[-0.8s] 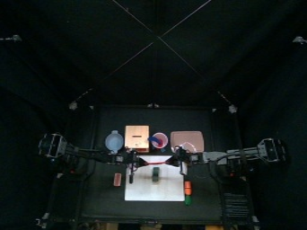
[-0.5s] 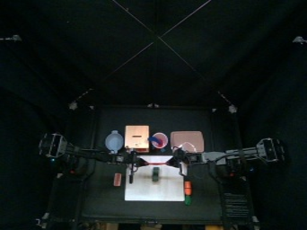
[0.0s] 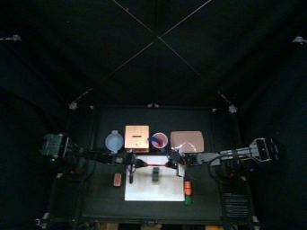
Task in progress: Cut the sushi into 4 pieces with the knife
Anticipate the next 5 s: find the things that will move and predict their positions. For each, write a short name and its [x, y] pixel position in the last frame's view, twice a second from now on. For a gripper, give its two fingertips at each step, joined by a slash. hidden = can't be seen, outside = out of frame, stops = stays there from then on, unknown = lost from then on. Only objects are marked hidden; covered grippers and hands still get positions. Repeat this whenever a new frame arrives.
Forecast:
red knife: [156, 165] [156, 166] [156, 168] [156, 169] [156, 170] [155, 170] [156, 171] [156, 172] [156, 174] stops
robot's left gripper: [145, 164]/[144, 167] [147, 166]/[146, 168] [146, 169]/[146, 171] [146, 169]/[146, 171] [146, 171]/[145, 173] [146, 170]/[146, 172] [147, 168]/[147, 170] [148, 165]/[148, 167] [147, 173]/[146, 175] stops
robot's right gripper: [170, 167]/[170, 167] [171, 168]/[171, 168] [171, 171]/[171, 170] [171, 171]/[171, 170] [170, 172]/[170, 172] [170, 173]/[170, 173] [171, 171]/[171, 170] [171, 168]/[171, 168] [170, 174]/[170, 174] stops

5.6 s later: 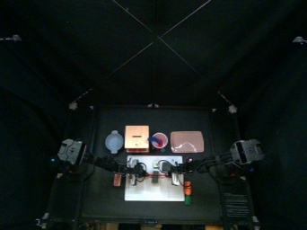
sushi roll piece: [155, 173] [156, 173] [156, 169] [156, 168] stops
sushi roll piece: [155, 178] [155, 178] [155, 178] [155, 178] [155, 178] [155, 178] [155, 176] [155, 175] [155, 175] [155, 173] [154, 172]
robot's left gripper: [146, 175]/[145, 177] [146, 173]/[146, 175] [148, 168]/[148, 170] [147, 169]/[147, 171] [146, 177]/[145, 179] [146, 178]/[145, 180] [146, 179]/[145, 180] [145, 179]/[145, 181] [145, 178]/[145, 180] [147, 174]/[146, 176] [146, 173]/[146, 177]
robot's right gripper: [170, 177]/[170, 176] [170, 175]/[170, 174] [171, 170]/[171, 170] [169, 170]/[170, 170] [170, 178]/[170, 177] [170, 179]/[170, 178] [170, 179]/[170, 179] [170, 181]/[170, 180] [169, 180]/[169, 179] [170, 176]/[170, 175] [169, 175]/[169, 175]

